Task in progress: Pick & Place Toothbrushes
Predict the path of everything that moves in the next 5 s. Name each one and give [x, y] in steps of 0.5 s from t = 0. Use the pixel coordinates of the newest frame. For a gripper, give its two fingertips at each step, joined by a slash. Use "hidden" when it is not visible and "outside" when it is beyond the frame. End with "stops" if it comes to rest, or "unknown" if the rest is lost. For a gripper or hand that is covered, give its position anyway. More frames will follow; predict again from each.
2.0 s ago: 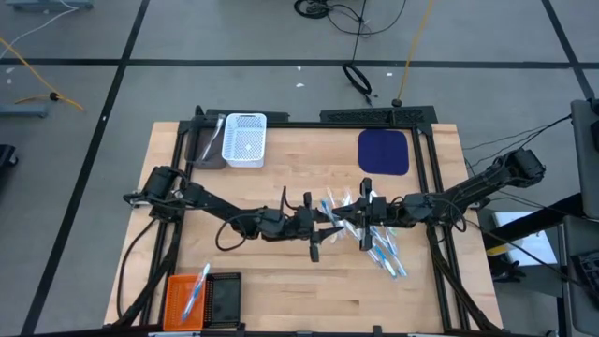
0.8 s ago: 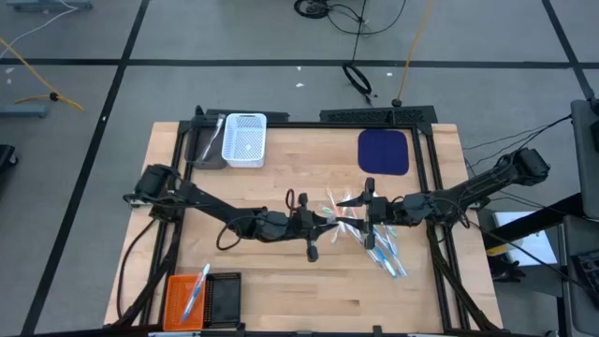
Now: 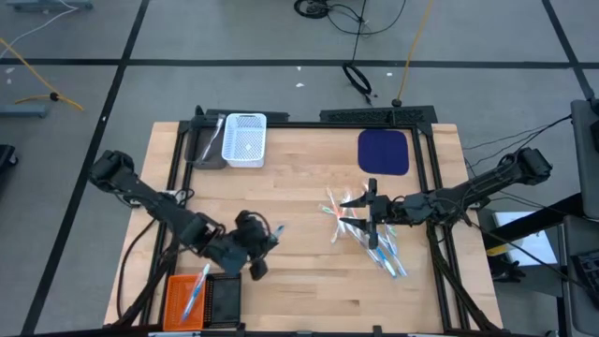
blue wrapped toothbrush: [271, 241] [242, 259] [214, 271] [196, 279] [194, 284] [196, 289] [193, 290] [185, 286] [183, 288] stops
robot's left gripper: [278, 242]/[278, 243] [250, 265]/[250, 266] [221, 275]/[221, 275] [197, 288]/[197, 289] [192, 292]/[194, 294] [194, 287]/[195, 288] [192, 292]/[193, 293] [182, 286]/[183, 287] [181, 291]/[182, 291] [180, 291]/[184, 293] [205, 265]/[208, 267]

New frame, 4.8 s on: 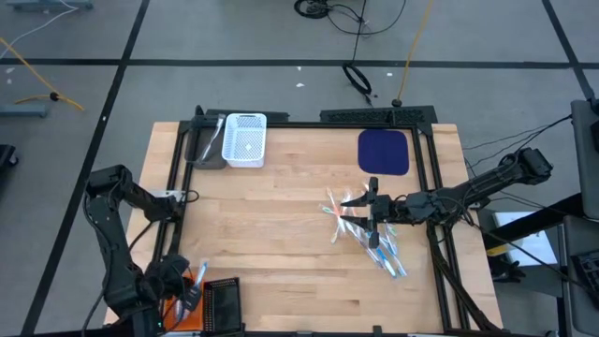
grey wrapped toothbrush: [372, 231] [372, 231] [372, 231] [372, 231] [372, 231] [372, 231] [372, 231] [369, 230] [353, 224] [344, 224] [343, 227]
robot's left gripper: [190, 276]/[194, 278] [226, 249]/[229, 253] [250, 236]/[253, 240] [277, 235]/[280, 239] [293, 228]/[295, 233] [296, 224]/[298, 228] [296, 223]/[298, 228] [299, 224]/[301, 228] [309, 223]/[311, 228] [329, 232]/[330, 237] [336, 232]/[337, 236]
robot's right gripper: [341, 216]/[341, 206] [342, 216]/[344, 207] [357, 214]/[360, 206] [372, 209]/[377, 202] [382, 211]/[388, 206] [385, 212]/[386, 211] [379, 211]/[379, 211] [361, 206]/[361, 206] [342, 212]/[342, 212] [340, 224]/[340, 224] [340, 223]/[340, 223]

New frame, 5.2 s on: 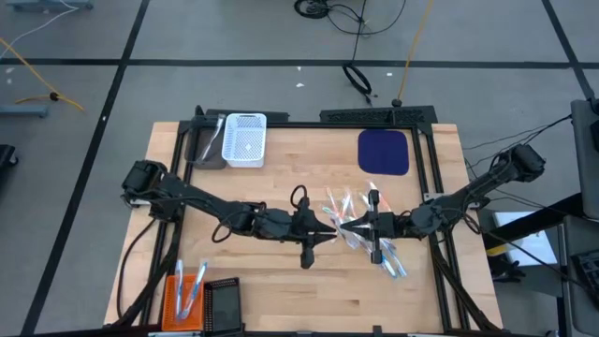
grey wrapped toothbrush: [343, 228] [343, 228] [343, 228] [342, 227] [342, 227] [341, 226] [329, 232] [309, 243] [289, 253] [260, 282] [238, 294]
robot's left gripper: [336, 230]/[337, 235] [336, 231]/[337, 235] [338, 224]/[340, 239] [346, 221]/[348, 239] [350, 220]/[352, 238] [351, 222]/[352, 231] [351, 228]/[351, 229] [349, 234]/[349, 235] [313, 246]/[314, 246] [276, 282]/[276, 283] [250, 295]/[250, 296]

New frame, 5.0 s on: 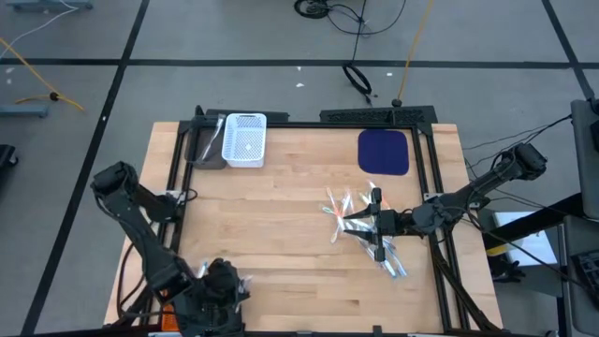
robot's left gripper: [250, 295]/[250, 296] [242, 295]/[242, 296] [232, 299]/[232, 300] [226, 297]/[228, 298] [226, 295]/[227, 297] [224, 293]/[227, 296] [221, 279]/[226, 284] [239, 250]/[244, 256] [249, 231]/[255, 237] [256, 230]/[261, 237] [259, 230]/[264, 237]
robot's right gripper: [344, 229]/[344, 219] [344, 229]/[344, 219] [344, 229]/[344, 219] [344, 229]/[344, 219] [344, 229]/[344, 219] [344, 229]/[344, 219] [344, 230]/[344, 220] [348, 217]/[350, 209] [366, 195]/[371, 189] [369, 201]/[374, 196] [368, 204]/[372, 199]

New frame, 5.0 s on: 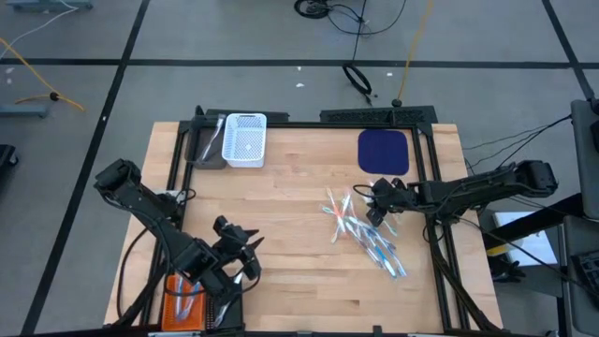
green wrapped toothbrush: [378, 214] [379, 215] [373, 212] [361, 206] [354, 216] [357, 227] stops
robot's left gripper: [259, 230]/[264, 237] [259, 231]/[264, 237] [259, 231]/[264, 237] [259, 229]/[264, 236] [276, 228]/[281, 235] [311, 232]/[314, 241] [341, 228]/[342, 237] [352, 229]/[353, 238] [354, 221]/[355, 230] [363, 223]/[364, 232] [370, 228]/[371, 237]
robot's right gripper: [368, 204]/[372, 199] [368, 205]/[372, 200] [371, 203]/[372, 202] [348, 193]/[348, 192] [345, 212]/[345, 211] [352, 224]/[352, 223] stops

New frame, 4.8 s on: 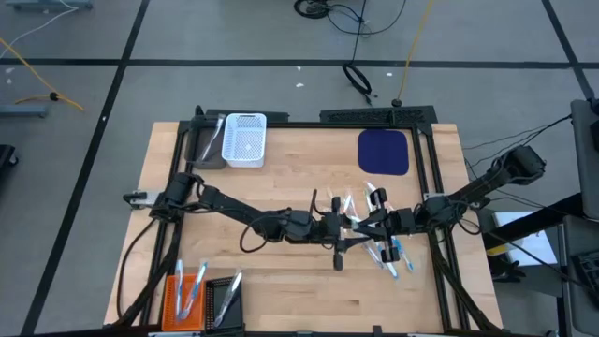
green wrapped toothbrush: [358, 227] [358, 227] [347, 219] [336, 211] [295, 176] [259, 142] [245, 132] [242, 135] stops
robot's left gripper: [370, 227]/[371, 237] [368, 231]/[369, 239] [368, 235]/[368, 236] [351, 222]/[351, 222] [299, 175]/[299, 175] [266, 143]/[266, 143] [245, 135]/[245, 135] [239, 139]/[239, 139] [235, 137]/[239, 139] [235, 139]/[243, 141] [255, 141]/[261, 145]
robot's right gripper: [353, 226]/[353, 225] [354, 225]/[353, 224] [353, 228]/[353, 222] [356, 231]/[354, 217] [356, 231]/[354, 219] [357, 231]/[354, 219] [356, 231]/[354, 219] [356, 230]/[354, 219] [356, 230]/[354, 219] [354, 232]/[352, 220] [348, 213]/[348, 206]

